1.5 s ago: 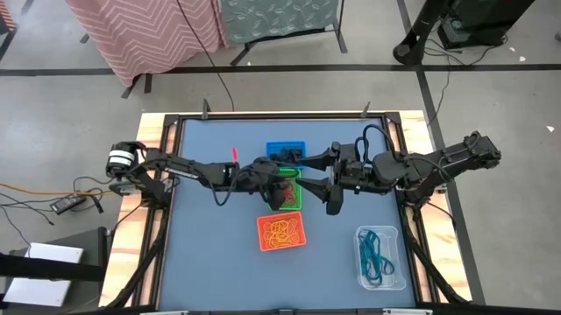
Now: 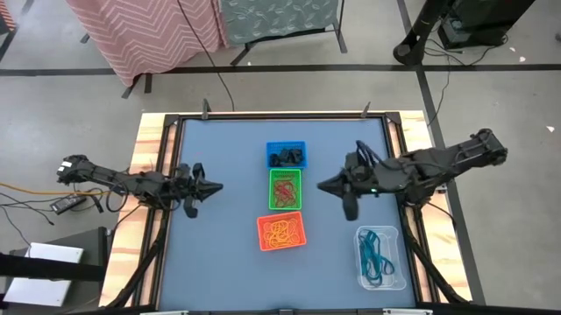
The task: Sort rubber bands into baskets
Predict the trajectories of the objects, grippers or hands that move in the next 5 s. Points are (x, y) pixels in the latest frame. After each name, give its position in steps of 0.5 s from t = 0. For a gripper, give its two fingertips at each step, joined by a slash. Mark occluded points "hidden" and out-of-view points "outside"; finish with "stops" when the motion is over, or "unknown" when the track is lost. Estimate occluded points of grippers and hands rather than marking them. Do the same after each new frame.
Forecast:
robot's right gripper: (315, 186)/(315, 185) (331, 194)/(331, 194) (341, 185)/(341, 185) (340, 189)/(339, 187) (343, 186)/(343, 184) (364, 172)/(362, 170) stops

